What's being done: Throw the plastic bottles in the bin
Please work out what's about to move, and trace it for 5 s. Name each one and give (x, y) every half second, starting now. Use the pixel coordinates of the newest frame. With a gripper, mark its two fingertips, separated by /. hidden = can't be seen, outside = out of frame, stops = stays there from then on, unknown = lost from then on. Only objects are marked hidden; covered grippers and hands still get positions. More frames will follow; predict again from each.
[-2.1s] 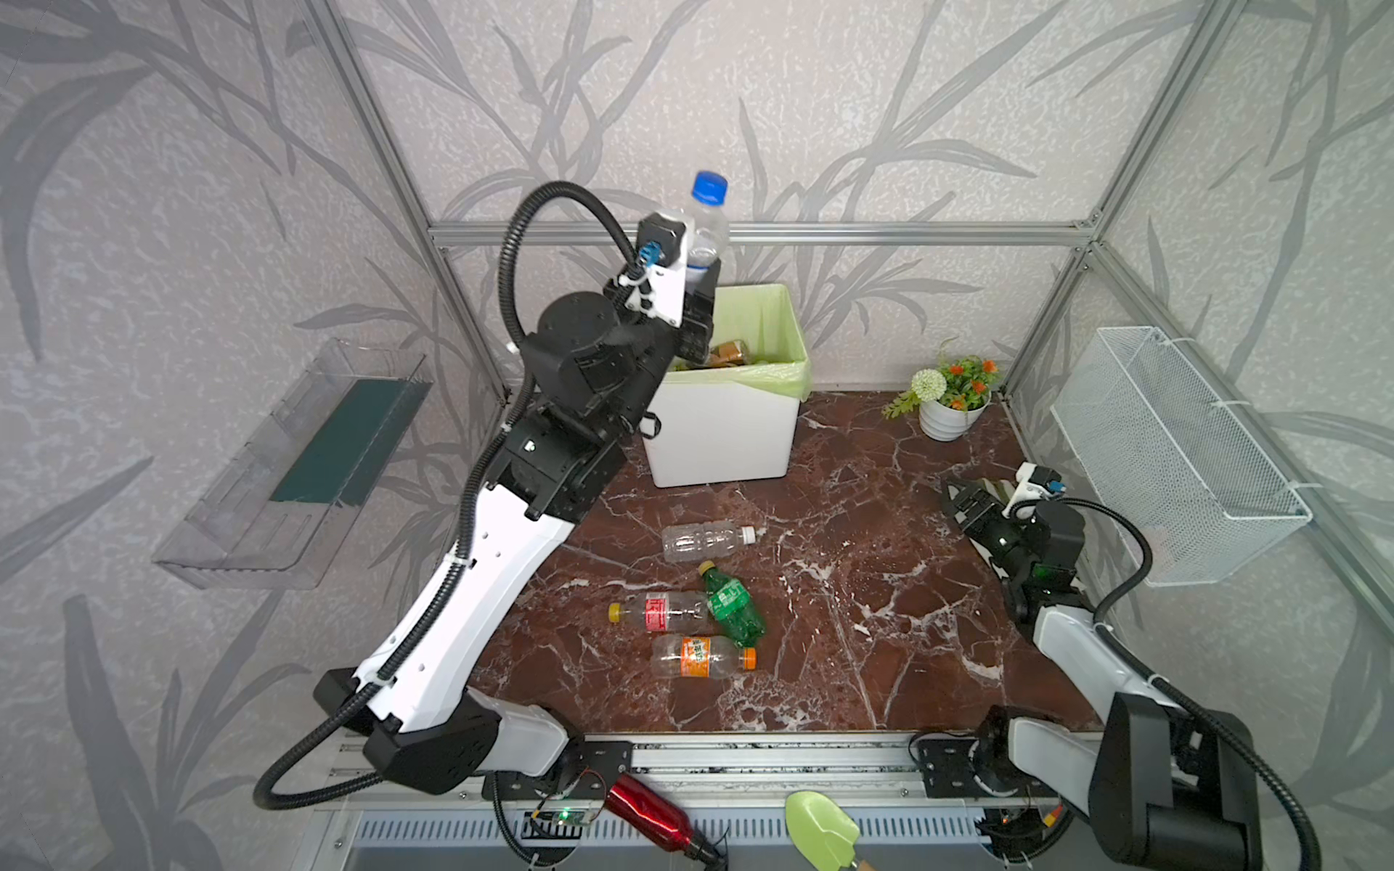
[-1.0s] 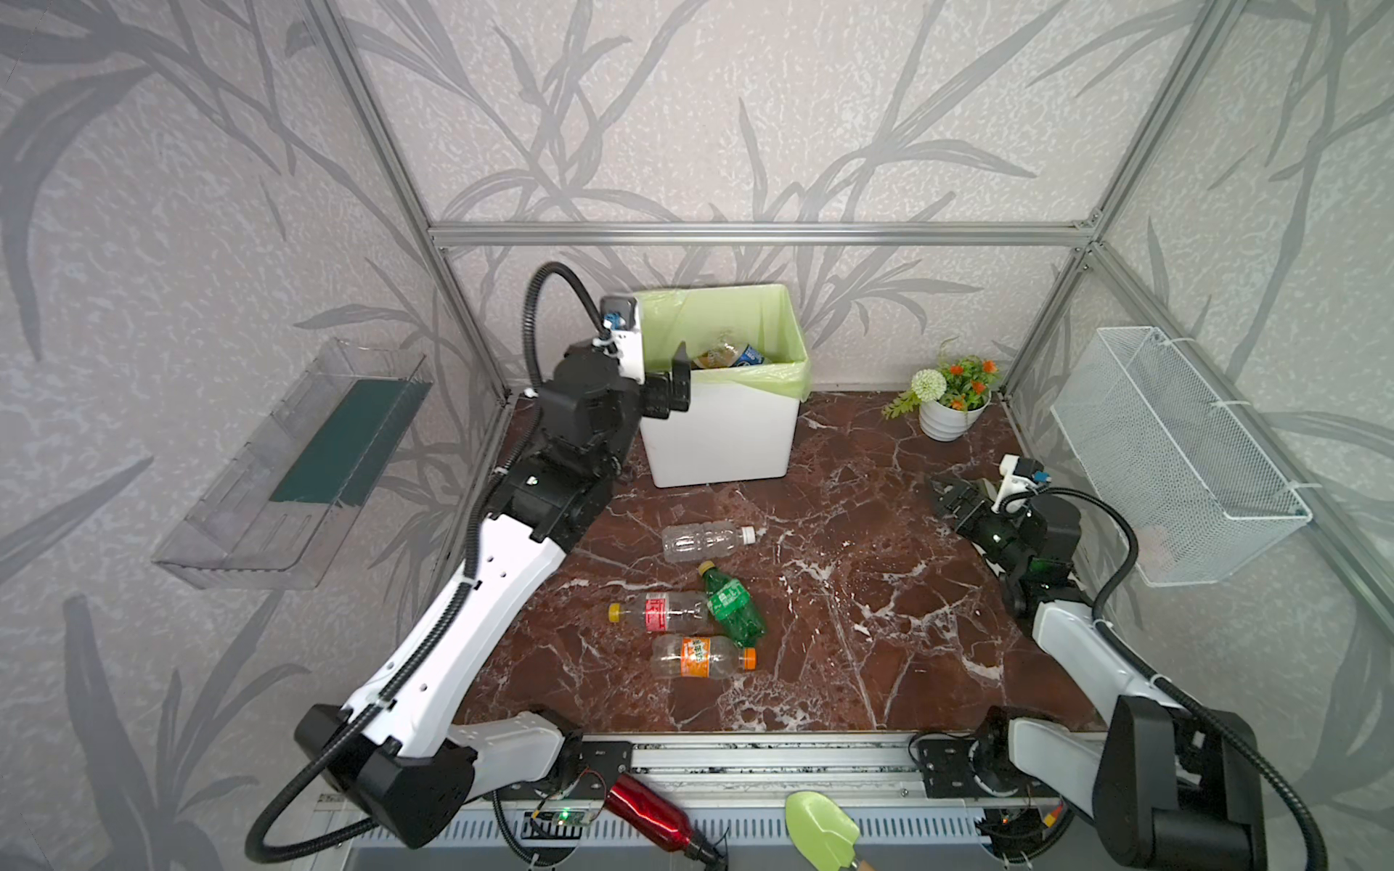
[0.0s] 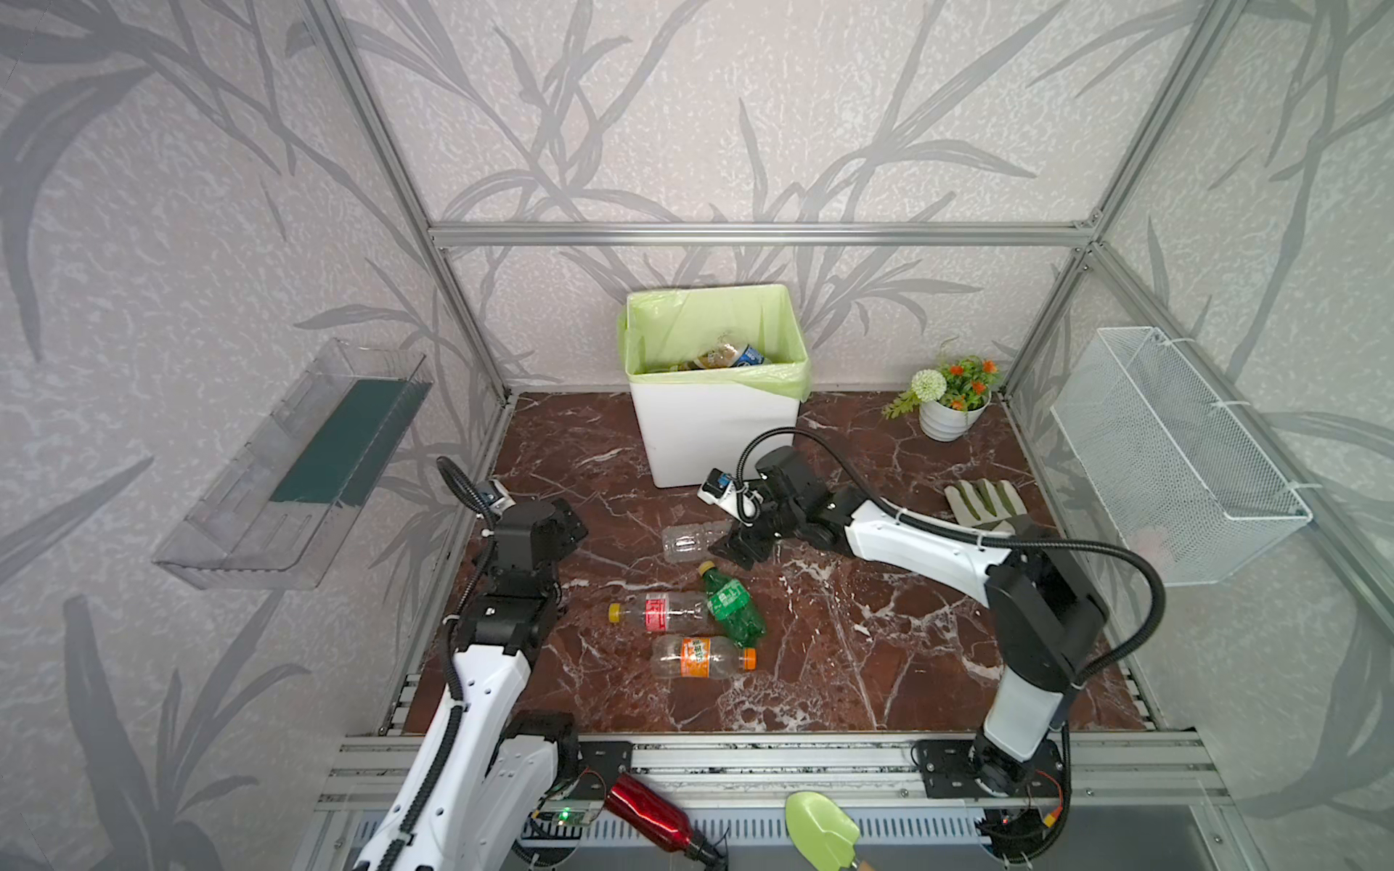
clear bottle with white cap: (708, 540) (710, 539) (713, 538) (771, 540) (809, 543) (812, 546) (821, 525) (864, 394) (750, 358) (680, 354) (677, 355)
robot's right gripper: (711, 549)/(729, 510) (684, 558)/(694, 519) (688, 544)/(694, 514) (754, 536)/(766, 509) (774, 535)/(795, 500) (781, 547)/(798, 515) (783, 527)/(798, 505) (887, 367)/(923, 346) (768, 252)/(804, 230) (760, 290)/(811, 257) (743, 517)/(770, 470)

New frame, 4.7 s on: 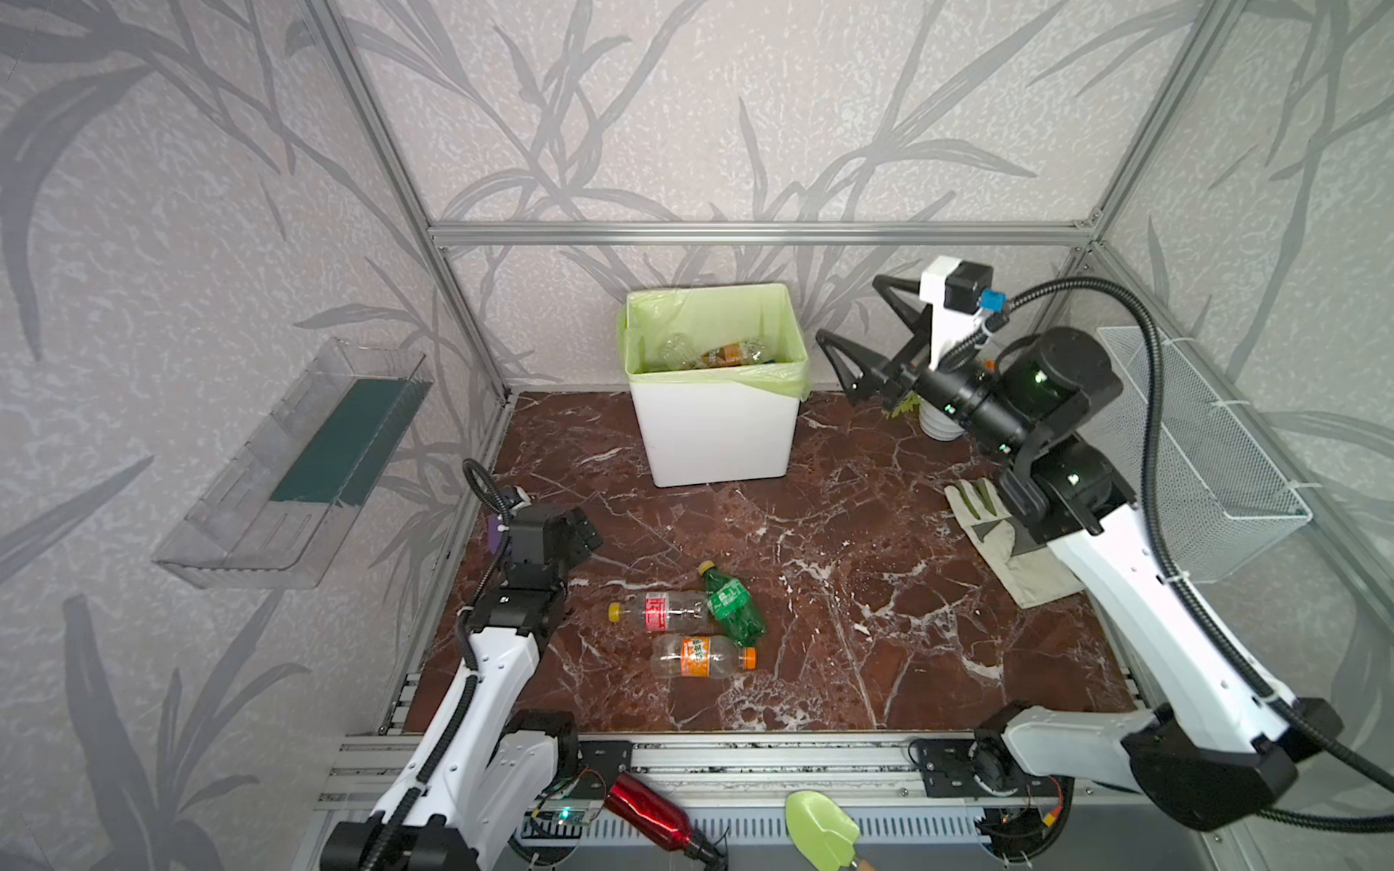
bottle with orange label: (704, 655) (704, 655) (704, 655) (705, 660) (715, 641) (771, 510) (805, 359) (720, 348) (743, 353) stops
robot's left gripper: (527, 548)/(578, 516) (524, 548)/(575, 516) (518, 551)/(571, 518) (516, 554)/(568, 520) (515, 554)/(568, 520) (520, 550)/(572, 519) (541, 544)/(594, 517) (539, 537)/(593, 511) (570, 536)/(629, 525) (547, 544)/(607, 527) (541, 549)/(602, 530)
robot's right gripper: (813, 332)/(868, 284) (718, 617)/(732, 562) (693, 694)/(697, 637) (694, 694)/(693, 643) (694, 682)/(693, 646) (763, 519)/(785, 486) (766, 310)/(807, 280) (722, 347)/(773, 307) (820, 394)/(882, 361) (727, 589)/(771, 550) (722, 621)/(757, 586)

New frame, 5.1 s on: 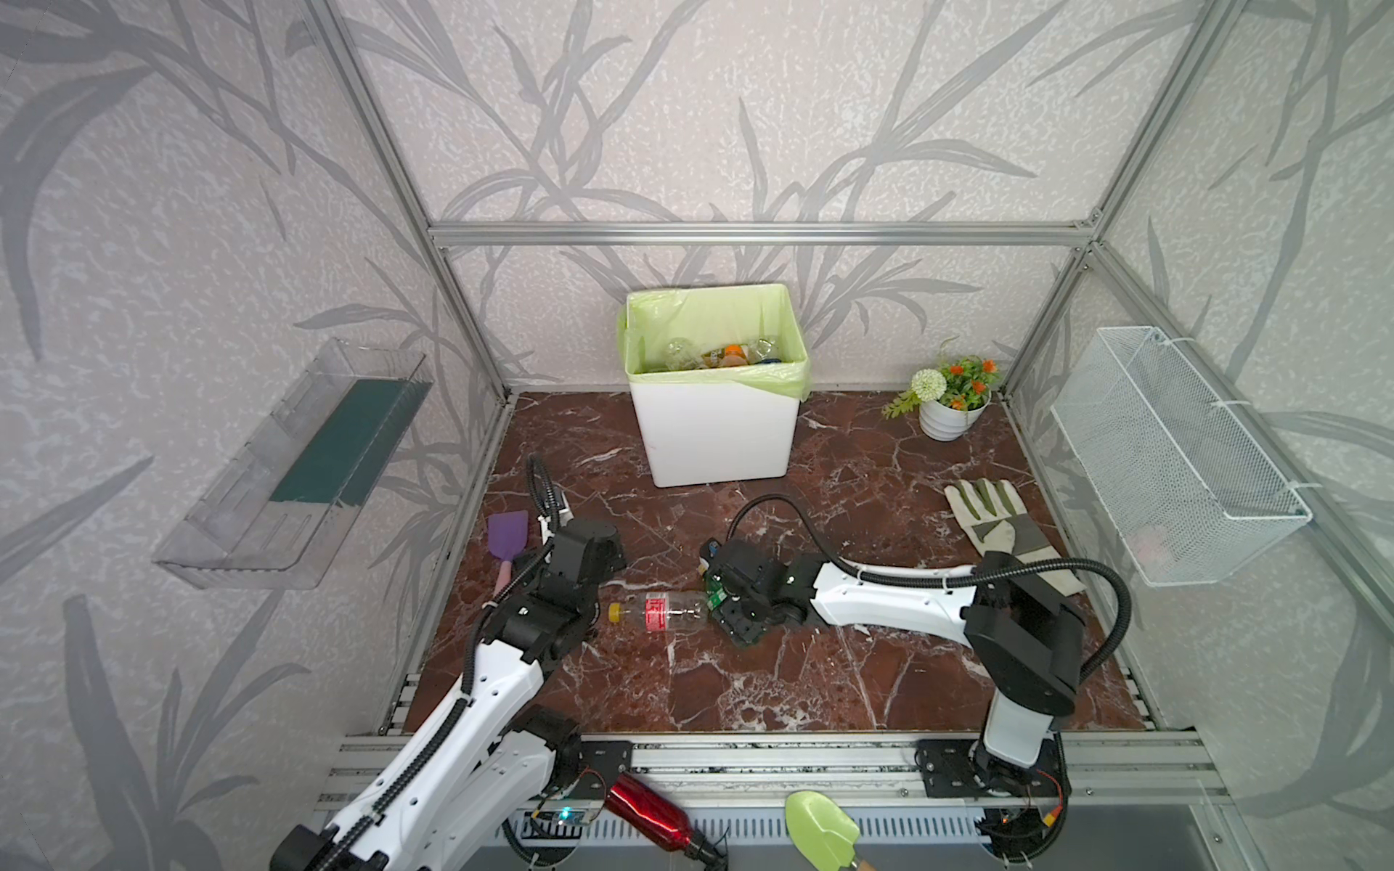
green bottle with yellow cap: (732, 605) (759, 586) (775, 578) (779, 569) (810, 501) (820, 341) (728, 327) (671, 359) stops
robot's left gripper: (540, 549)/(601, 531) (539, 549)/(600, 531) (538, 550)/(599, 531) (535, 552)/(596, 533) (535, 552)/(596, 533) (545, 548)/(605, 531) (542, 539)/(604, 521) (543, 544)/(605, 527) (588, 577)/(648, 556) (639, 540)/(690, 572) (663, 573)/(678, 630)
robot's right gripper: (723, 620)/(755, 588) (754, 591)/(782, 570) (758, 592)/(799, 558) (763, 585)/(788, 561) (798, 506)/(830, 483) (802, 357)/(845, 331) (736, 362)/(789, 328) (815, 361)/(881, 330) (847, 438)/(907, 421) (877, 456)/(935, 448) (876, 452)/(933, 445)

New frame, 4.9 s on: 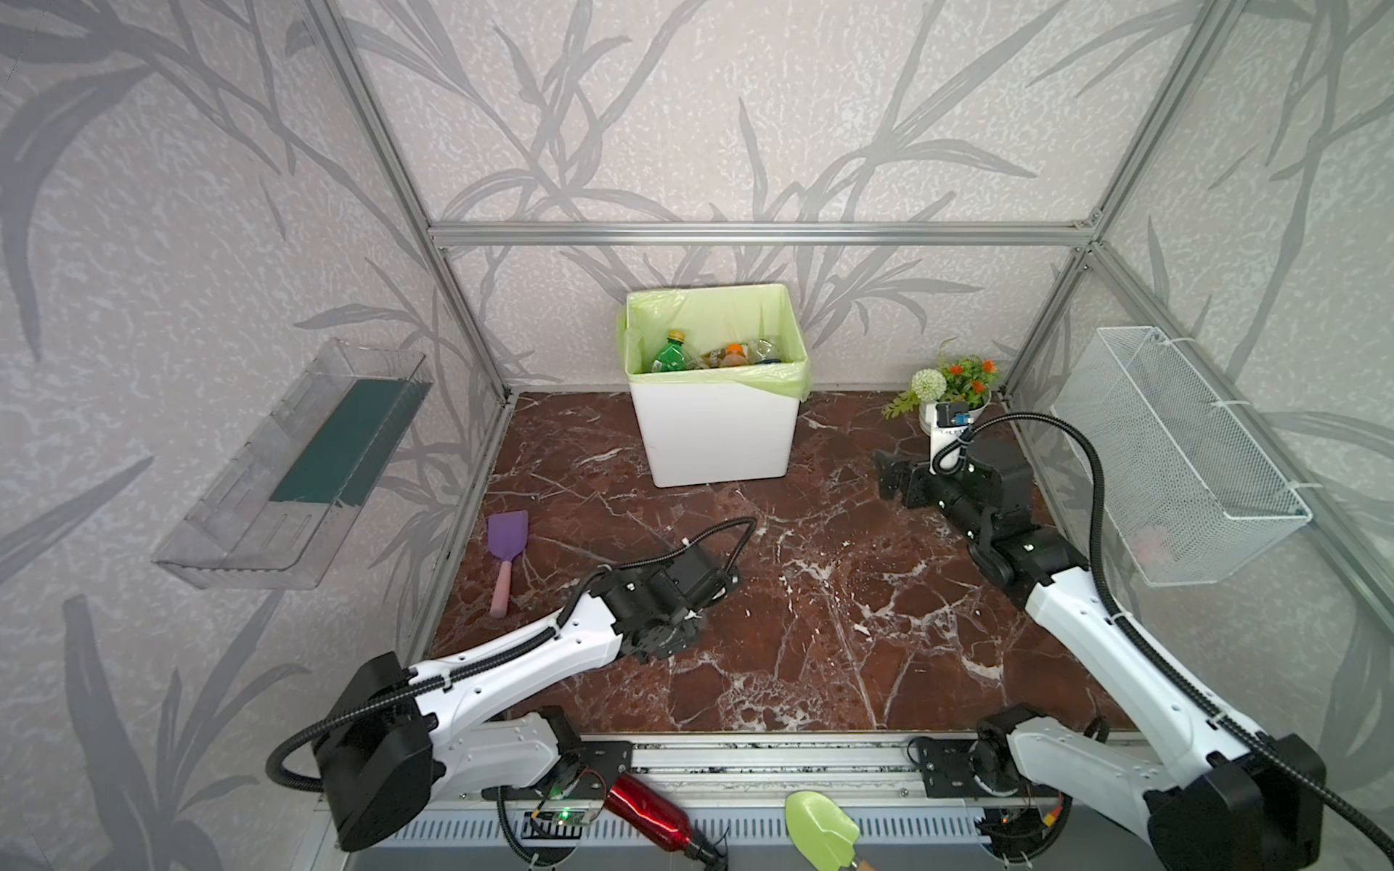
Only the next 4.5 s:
clear bottle with red label: (660, 612) (660, 612) (656, 572) (647, 483) (646, 318) (699, 353) stops
robot's left gripper: (658, 568)/(677, 624) (673, 592)/(682, 639) (678, 599)/(686, 628) (668, 444)/(696, 470) (654, 253)/(695, 267) (629, 264)/(706, 282) (560, 426)/(630, 424) (498, 549)/(554, 526) (533, 522)/(586, 509) (534, 515)/(588, 503)
robot's right gripper: (877, 452)/(934, 446) (879, 453)/(935, 448) (890, 456)/(945, 454) (891, 469)/(945, 467) (904, 464)/(958, 464) (906, 466)/(961, 464) (912, 495)/(969, 495) (915, 491)/(972, 491) (897, 511)/(949, 507) (896, 508)/(948, 503)

